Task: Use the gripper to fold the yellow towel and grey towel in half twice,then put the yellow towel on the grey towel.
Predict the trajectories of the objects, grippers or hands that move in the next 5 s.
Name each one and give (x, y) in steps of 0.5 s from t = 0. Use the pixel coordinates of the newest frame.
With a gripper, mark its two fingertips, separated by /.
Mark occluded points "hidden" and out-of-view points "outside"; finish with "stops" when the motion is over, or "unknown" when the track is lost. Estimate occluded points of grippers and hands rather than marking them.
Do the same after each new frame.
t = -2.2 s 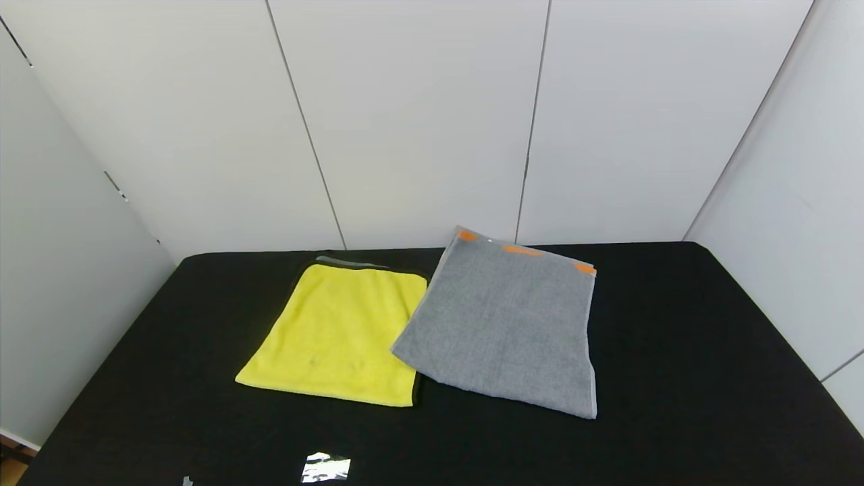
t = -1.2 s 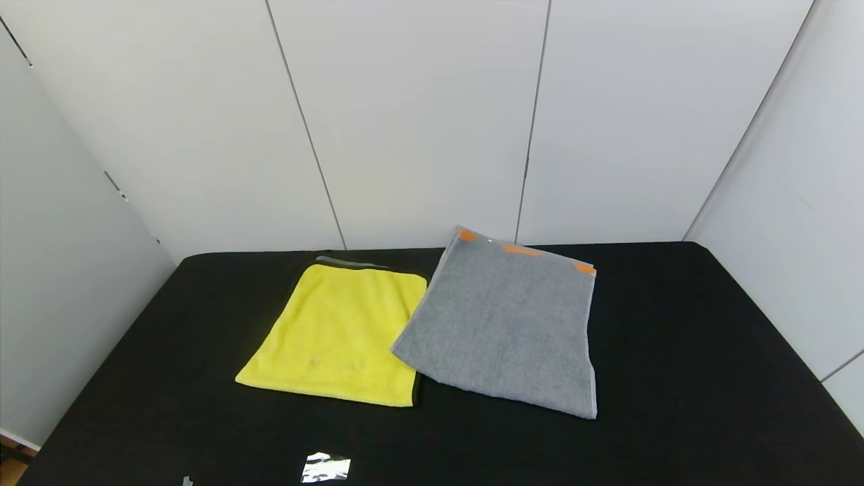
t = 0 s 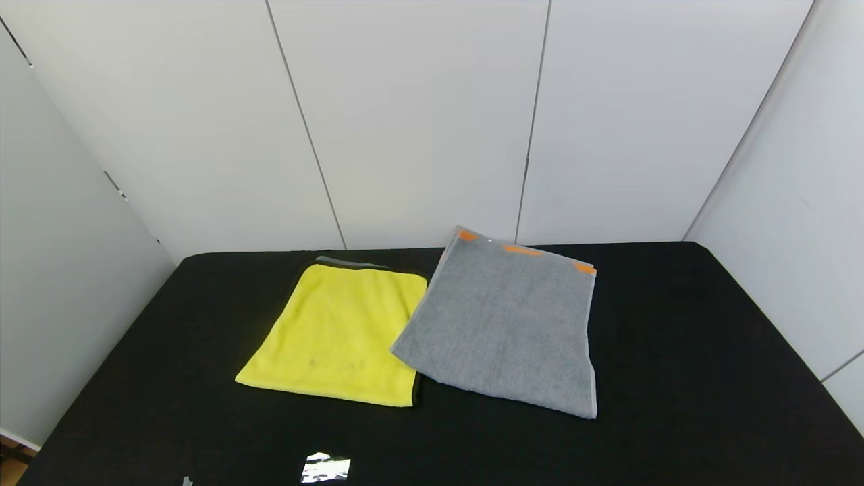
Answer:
robot's left gripper: outside (53, 394)/(149, 427) (199, 348)/(273, 390) (297, 338)/(359, 379) (344, 340)/(399, 377) (359, 335)/(412, 369) (368, 331)/(420, 362) (372, 328)/(424, 355) (374, 336)/(426, 362) stops
robot's right gripper: outside outside (782, 404)/(848, 383) (710, 418)/(769, 395) (668, 430)/(722, 403) (631, 428)/(685, 398) (610, 427)/(663, 397) (590, 418)/(642, 390) (576, 421)/(628, 393) (568, 418)/(620, 392) (566, 422)/(618, 394)

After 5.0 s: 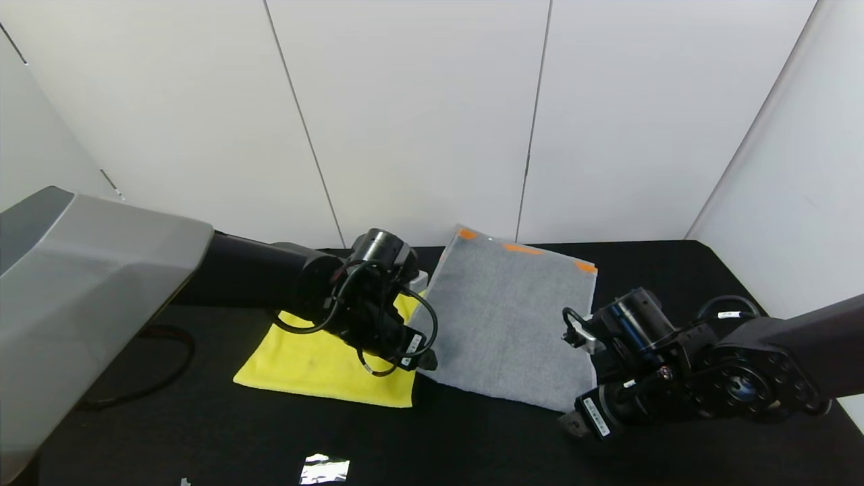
grey towel with orange stripes: (502, 324) (502, 324) (502, 324) (502, 324) (502, 324) (501, 326) (499, 337) (497, 354) (500, 353) (513, 340) (513, 332)
robot's left gripper: (379, 340)/(429, 365) (395, 350)/(415, 359) (401, 352)/(405, 354) (401, 351)/(405, 353) (401, 349)/(404, 351) (400, 348)/(404, 350) (386, 368)/(390, 370) (362, 394)/(366, 397) (376, 365)/(380, 367) (412, 317)/(416, 318) (430, 296)/(434, 296)
robot's right gripper: (566, 422)/(618, 394) (565, 422)/(617, 395) (560, 425)/(612, 398) (563, 424)/(608, 399) (581, 414)/(587, 411) (583, 411)/(587, 410) (600, 424)/(603, 422) (618, 458)/(622, 455) (621, 438)/(625, 436) (626, 383)/(631, 383) (614, 350)/(618, 349)

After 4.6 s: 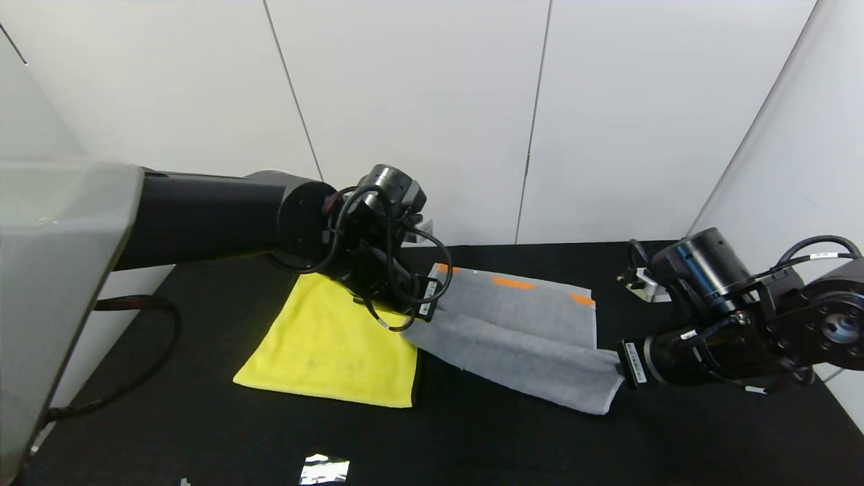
robot's left gripper: (416, 312)/(420, 313) (432, 293)/(436, 293) (434, 287)/(438, 288) (438, 282)/(442, 282) (429, 281)/(451, 282) (418, 280)/(457, 282) (399, 280)/(446, 283) (382, 279)/(433, 280) (372, 269)/(425, 270) stops
robot's right gripper: (623, 374)/(627, 373) (611, 345)/(615, 345) (608, 338)/(611, 338) (608, 331)/(612, 331) (596, 326)/(621, 328) (587, 324)/(630, 326) (588, 336)/(640, 343) (570, 348)/(626, 357) (557, 354)/(614, 365) (555, 352)/(611, 364) (563, 357)/(596, 363)

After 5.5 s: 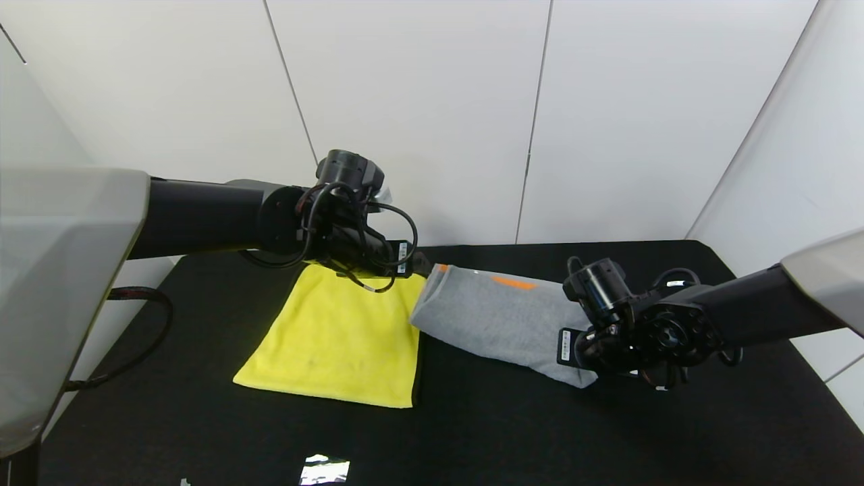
grey towel with orange stripes: (514, 324) (539, 331) (570, 337) (568, 336) (555, 335) (543, 334) (531, 334) (525, 331) stops
robot's right gripper: (578, 359)/(582, 360) (607, 361)/(611, 361) (657, 353)/(662, 353) (649, 339)/(654, 339) (602, 328)/(607, 328) (559, 331)/(563, 330) (526, 340)/(529, 339) (512, 343)/(516, 342) (495, 350)/(522, 344) (471, 343)/(516, 335) (463, 333)/(516, 325)

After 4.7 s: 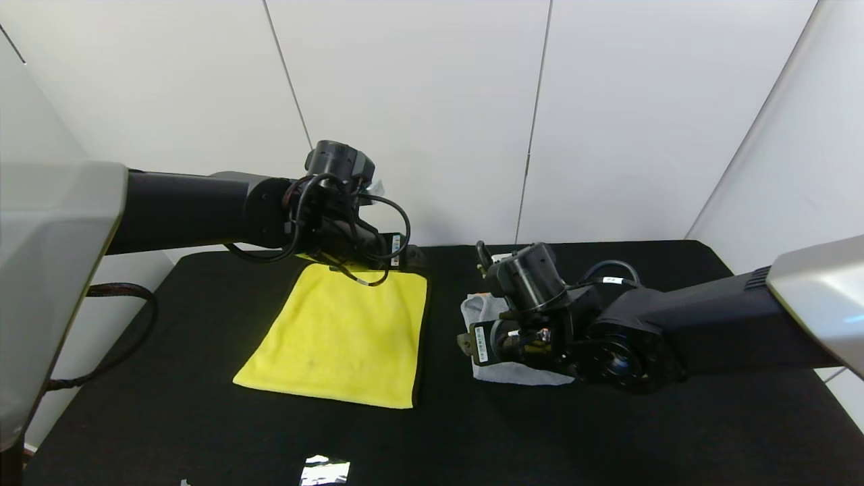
robot's left gripper: (367, 264)/(420, 263) (367, 263)/(421, 263) (367, 263)/(421, 262) (368, 263)/(421, 263) (368, 263)/(421, 263) (368, 263)/(421, 263) (367, 262)/(421, 262) (367, 262)/(421, 261) (363, 256)/(417, 255) (349, 249)/(404, 252) (322, 253)/(379, 265)
robot's right gripper: (465, 340)/(514, 332) (471, 330)/(526, 322) (516, 327)/(574, 320) (543, 328)/(605, 324) (542, 330)/(603, 326) (534, 329)/(592, 325) (516, 302)/(571, 302) (494, 295)/(547, 293) (488, 297)/(542, 293) (481, 293)/(536, 287) (474, 288)/(531, 276)

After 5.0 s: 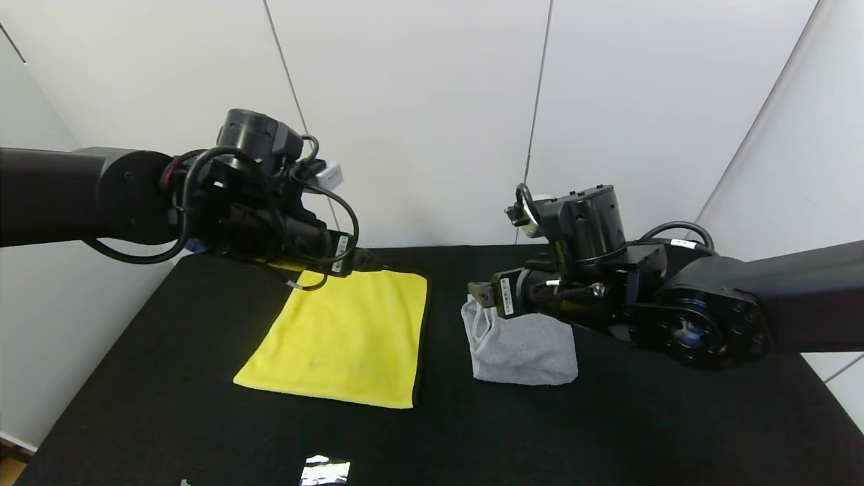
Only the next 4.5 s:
robot's left gripper: (322, 253)/(379, 265) (277, 278)/(336, 296) (239, 298)/(288, 331) (232, 319)/(268, 363) (222, 346)/(252, 392) (227, 364)/(253, 409) (231, 365)/(256, 407) (233, 369)/(258, 411) (238, 367)/(262, 408) (240, 369)/(265, 408)
robot's right gripper: (474, 288)/(531, 276) (459, 315)/(518, 293) (445, 343)/(501, 308) (413, 373)/(468, 329) (379, 396)/(434, 348) (376, 413)/(429, 367) (372, 410)/(425, 369) (376, 411)/(428, 373) stops

